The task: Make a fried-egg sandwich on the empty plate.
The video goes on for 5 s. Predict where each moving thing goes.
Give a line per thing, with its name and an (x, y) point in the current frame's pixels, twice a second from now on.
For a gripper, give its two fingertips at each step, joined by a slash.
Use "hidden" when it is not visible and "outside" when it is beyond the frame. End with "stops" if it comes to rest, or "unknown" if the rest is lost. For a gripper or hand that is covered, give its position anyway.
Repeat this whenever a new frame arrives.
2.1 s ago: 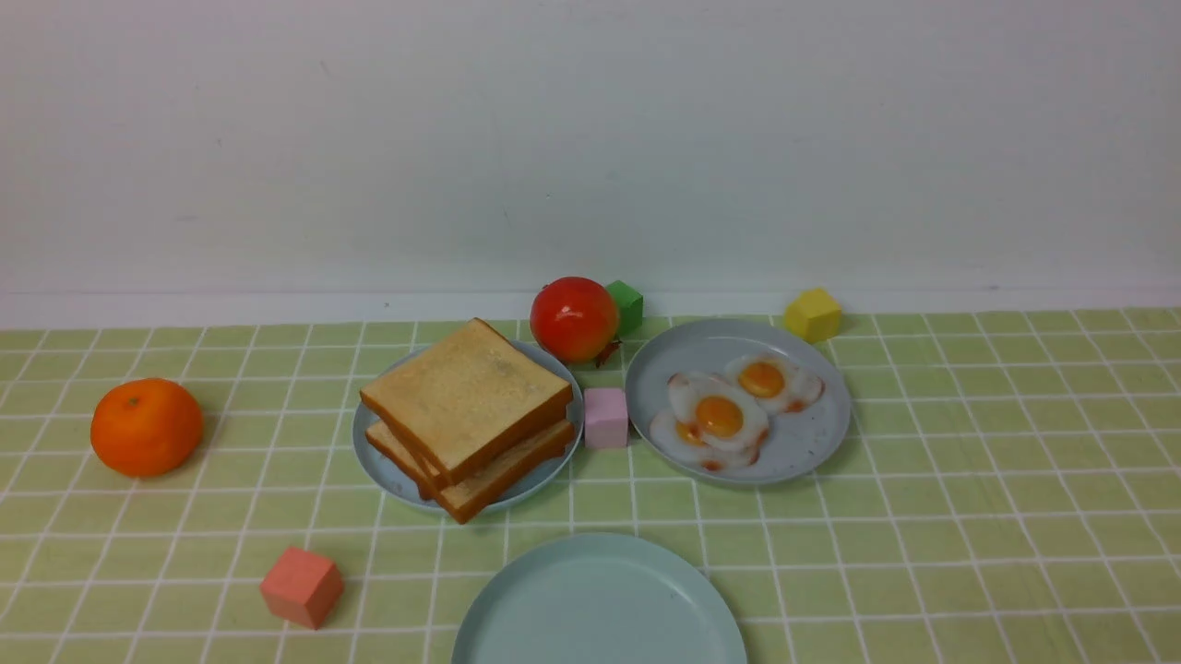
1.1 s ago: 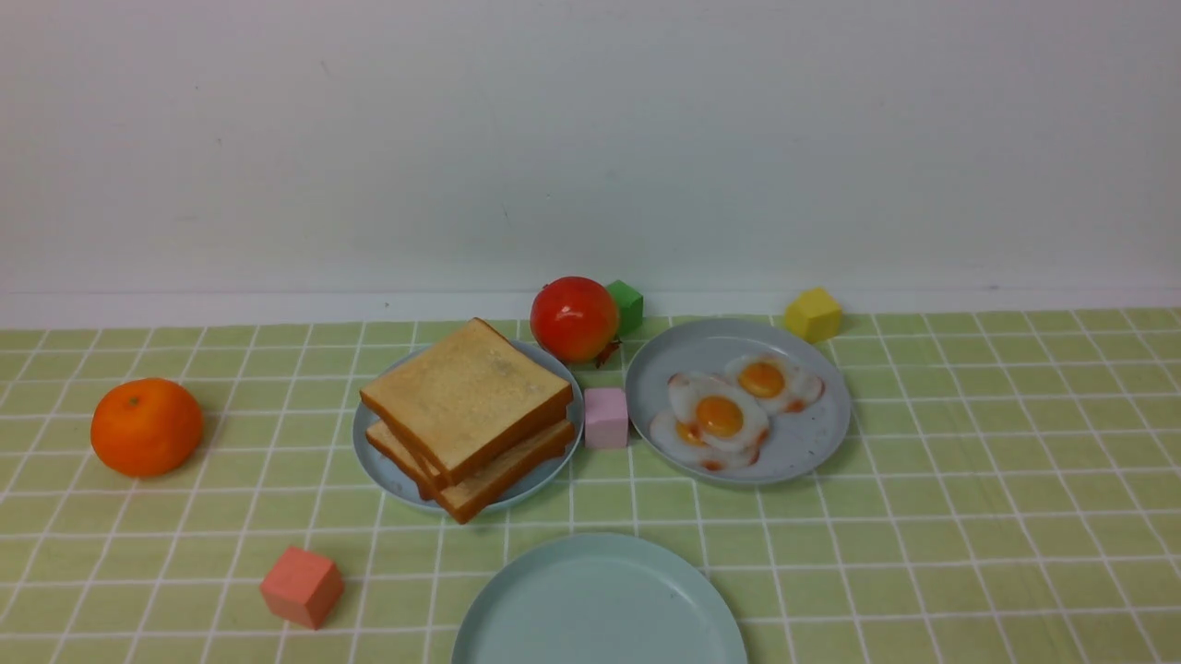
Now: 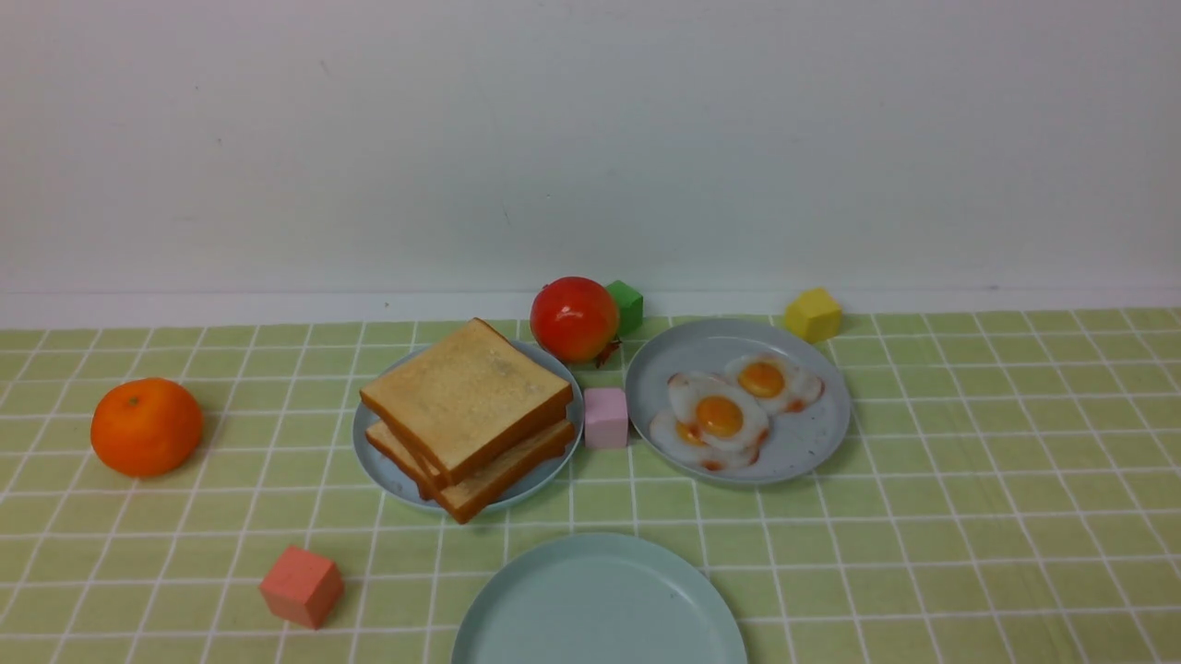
toast slice: (465, 397) (465, 397) (465, 397) (465, 397) (466, 397) (467, 398) (468, 398) (493, 434) (528, 518) (563, 601) (578, 628)
robot's left gripper: outside outside outside (157, 334)/(199, 314) (345, 323)/(383, 317) (382, 370)/(431, 373) (397, 382)/(416, 384) (441, 335)/(443, 335) (412, 572)/(414, 570) (456, 637)/(458, 635) (471, 656)/(487, 646)
robot's right gripper: outside outside outside (1133, 285)/(1176, 289) (930, 404)/(968, 384) (914, 458)/(959, 428) (907, 459)/(951, 430) stops

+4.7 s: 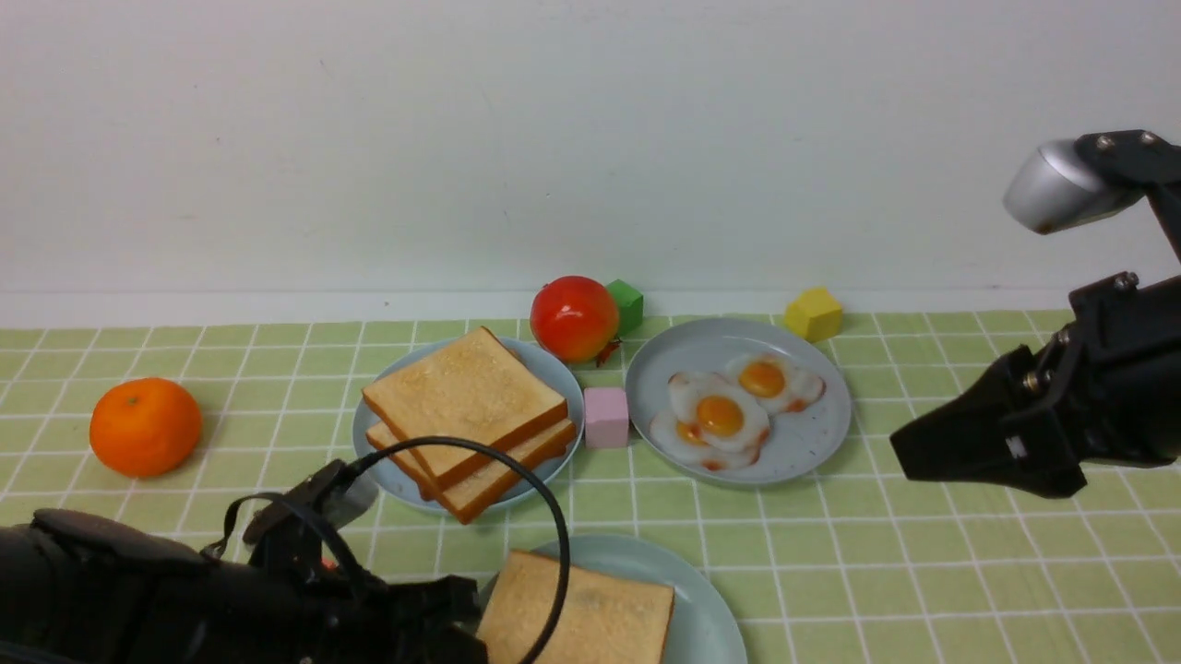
fried egg: (716, 413) (716, 413) (716, 413) (716, 413) (716, 413) (715, 412) (713, 412) (722, 405) (707, 410) (589, 568) (589, 636)
robot's left gripper: (476, 662)/(480, 661) outside/(523, 650) (484, 506)/(551, 514) (394, 418)/(394, 418) (394, 414)/(394, 414) (394, 414)/(394, 414) (400, 427)/(400, 427) (393, 443)/(393, 443) (341, 459)/(342, 459) (269, 526)/(271, 526) (272, 514)/(274, 515)
robot's right gripper: (901, 455)/(946, 427) (882, 446)/(925, 422) (833, 396)/(884, 398) (773, 383)/(817, 417) (726, 397)/(764, 429) (750, 392)/(787, 425) (736, 403)/(766, 438) (754, 424)/(762, 433) (780, 347)/(787, 354) (644, 526)/(652, 525) (609, 587)/(628, 581)

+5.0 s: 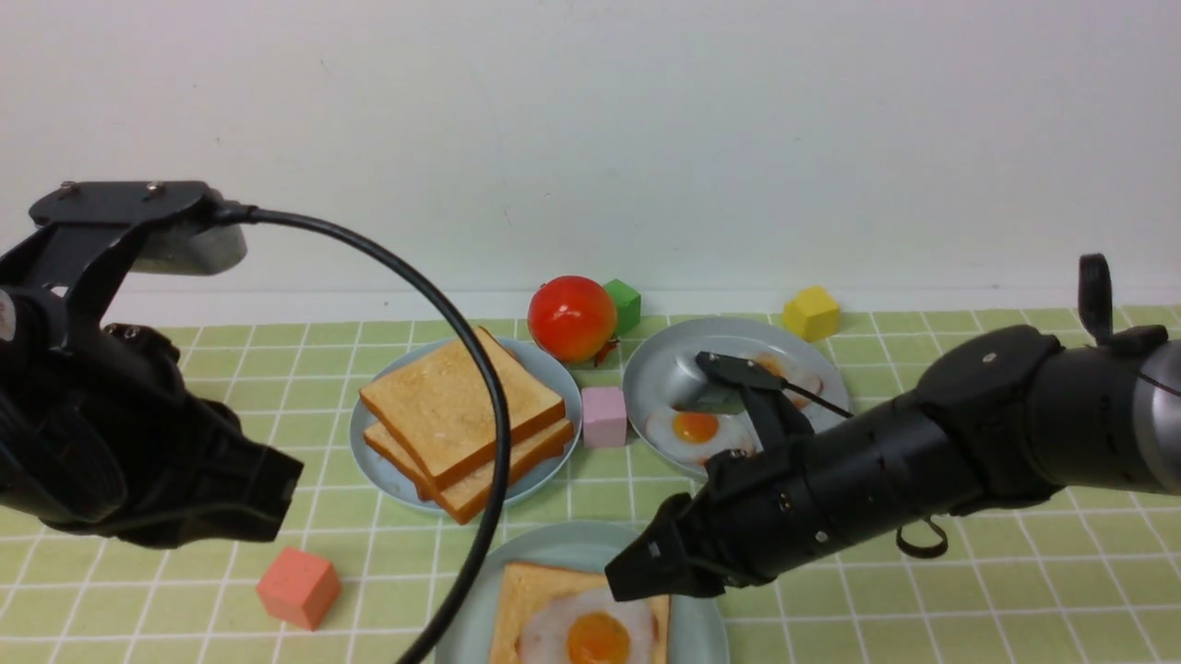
toast slice: (465, 408) (465, 408) (472, 413) (480, 419) (487, 424) (539, 529) (573, 577) (568, 606) (557, 612) stops
robot's left gripper: (272, 514)/(274, 515) (308, 446)/(313, 447) (349, 427)/(357, 422) (404, 451)/(431, 425) (427, 446)/(433, 441) (461, 528)/(465, 527) (501, 615)/(506, 614) (484, 639)/(501, 637) (444, 595)/(486, 594) outside outside
robot's right gripper: (609, 587)/(628, 581) (729, 413)/(775, 386) (967, 413)/(1028, 375) (1007, 540)/(1067, 495) (1001, 555)/(1058, 511) (1000, 555)/(1057, 510) (1000, 535)/(1059, 491) (1027, 516)/(1068, 486) (1118, 593)/(1118, 593) (1154, 634)/(1154, 633) (1144, 650)/(1146, 648)

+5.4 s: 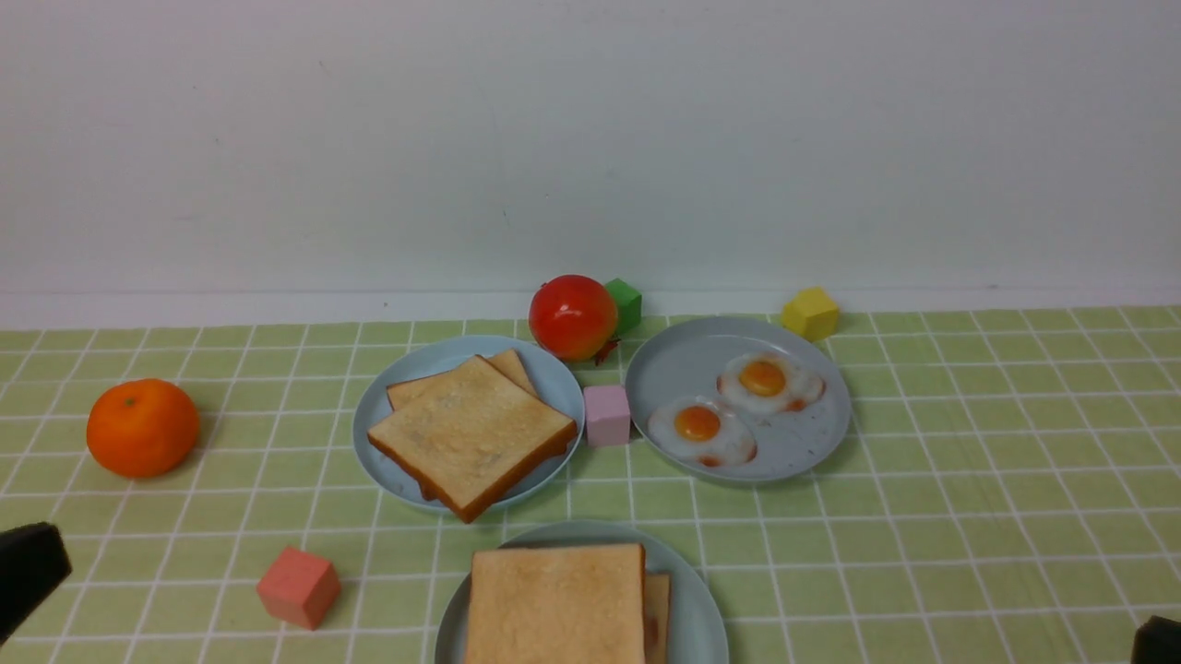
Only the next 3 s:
robot's left gripper: (53, 551)/(53, 551) outside outside stops
robot's right gripper: (1142, 652)/(1145, 650) (1138, 662)/(1143, 657) outside/(1143, 660) outside/(1157, 656) outside outside outside

